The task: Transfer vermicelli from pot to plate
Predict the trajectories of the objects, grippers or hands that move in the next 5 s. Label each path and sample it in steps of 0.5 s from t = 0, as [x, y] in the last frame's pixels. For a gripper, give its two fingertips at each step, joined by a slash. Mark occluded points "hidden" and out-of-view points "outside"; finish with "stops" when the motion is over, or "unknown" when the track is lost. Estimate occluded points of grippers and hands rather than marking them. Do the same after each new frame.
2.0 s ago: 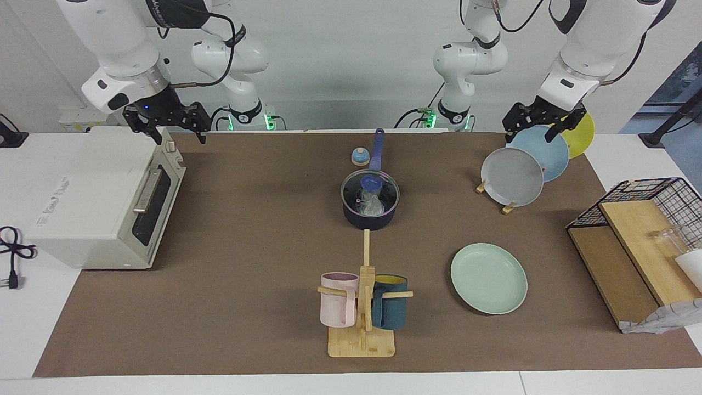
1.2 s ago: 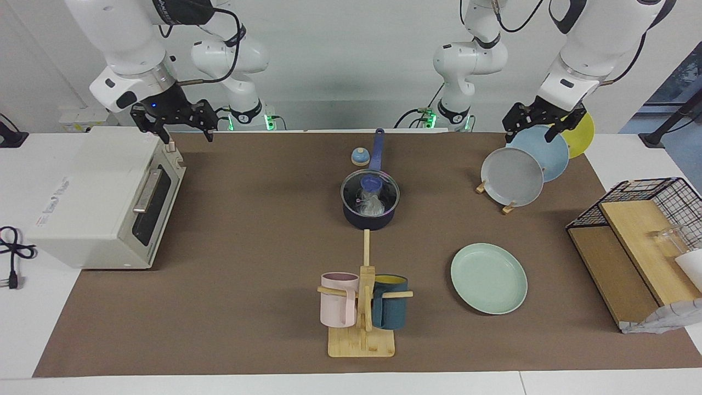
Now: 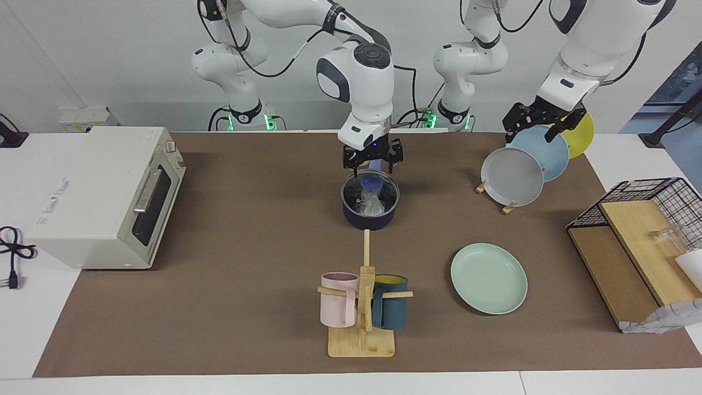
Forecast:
glass lid with blue knob: [370, 192] [370, 192] [370, 192] [370, 192] [370, 192] [350, 200] [301, 217] [247, 229] [231, 229] [227, 227] [225, 227]
robot's left gripper: [511, 140]/[548, 139] [511, 140]/[548, 139] [511, 140]/[548, 139] [511, 140]/[548, 139] [511, 140]/[548, 139] [511, 140]/[548, 139] [511, 140]/[548, 139] [511, 140]/[547, 139] [488, 142]/[525, 143] [401, 160]/[433, 160] [367, 186]/[396, 185]
robot's right gripper: [356, 176]/[388, 172] [356, 182]/[386, 178] [357, 185]/[387, 181] [357, 188]/[385, 184] [361, 189]/[381, 186] [358, 189]/[379, 186] [303, 207]/[325, 202] [221, 228]/[243, 219] [219, 227]/[239, 219] [213, 226]/[233, 218] [207, 226]/[236, 214]

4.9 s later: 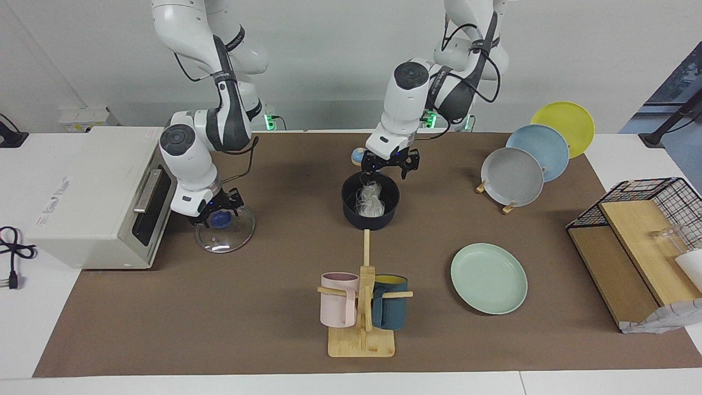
white vermicelli bundle: [371, 203] [371, 203] [371, 203] [369, 205] [379, 202] [457, 205] [496, 237] [499, 271] [494, 283] stops
robot's left gripper: [371, 180]/[401, 178] [360, 196]/[389, 194] [352, 199]/[379, 197] [360, 201]/[369, 201] [372, 191]/[377, 190] [446, 181]/[453, 181] [501, 218]/[507, 218] [495, 258]/[501, 258] [486, 268]/[497, 268] [500, 233]/[533, 234] [524, 163]/[560, 163]
robot's right gripper: [210, 226]/[235, 215] [200, 221]/[231, 209] [170, 194]/[208, 185] [146, 162]/[188, 154] [143, 146]/[184, 140] [139, 143]/[181, 138] [137, 142]/[179, 137] [137, 142]/[179, 137] [142, 142]/[183, 137] stops

